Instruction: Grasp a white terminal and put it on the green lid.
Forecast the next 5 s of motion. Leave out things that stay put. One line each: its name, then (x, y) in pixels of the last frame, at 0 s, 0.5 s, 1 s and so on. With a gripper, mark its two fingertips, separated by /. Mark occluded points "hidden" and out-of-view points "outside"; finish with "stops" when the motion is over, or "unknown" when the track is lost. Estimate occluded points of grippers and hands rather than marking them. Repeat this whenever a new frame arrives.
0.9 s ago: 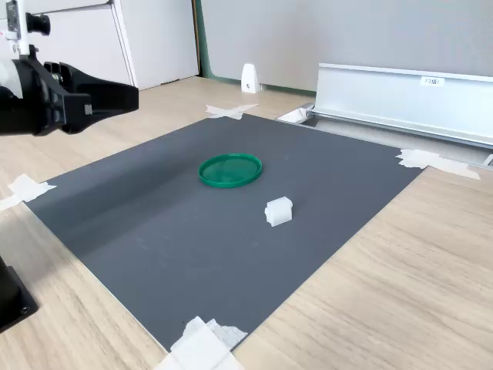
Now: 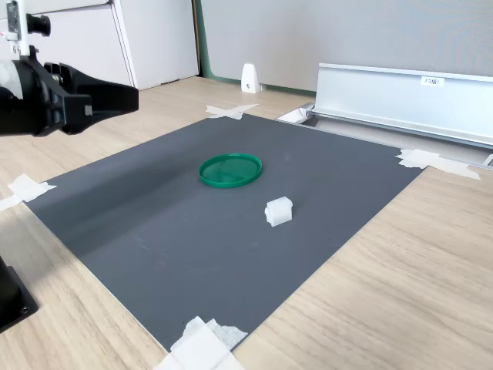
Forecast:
gripper: (129, 101)/(129, 101) (129, 100)/(129, 100) (131, 69)/(131, 69) (111, 89)/(111, 89) (125, 145)/(134, 147) (188, 110)/(235, 124) (245, 156)/(290, 182) (259, 180)/(305, 209) (259, 187)/(304, 217) (261, 193)/(297, 217) (266, 205)/(271, 208)

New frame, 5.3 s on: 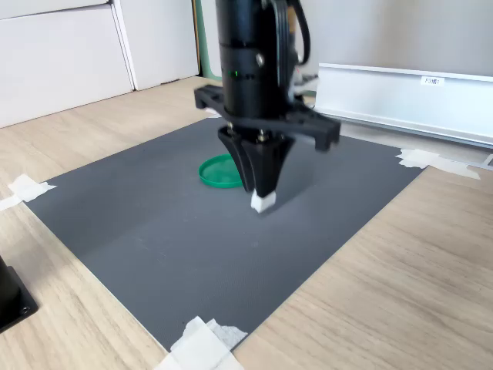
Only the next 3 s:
white terminal block: (263, 199) (225, 147) (220, 148) (227, 159) stops
gripper: (256, 184)/(261, 187) (213, 122)/(218, 123) (219, 142)/(223, 143) (214, 147)/(232, 149) (219, 124)/(268, 122) (204, 37)/(217, 35) (157, 20)/(158, 20)

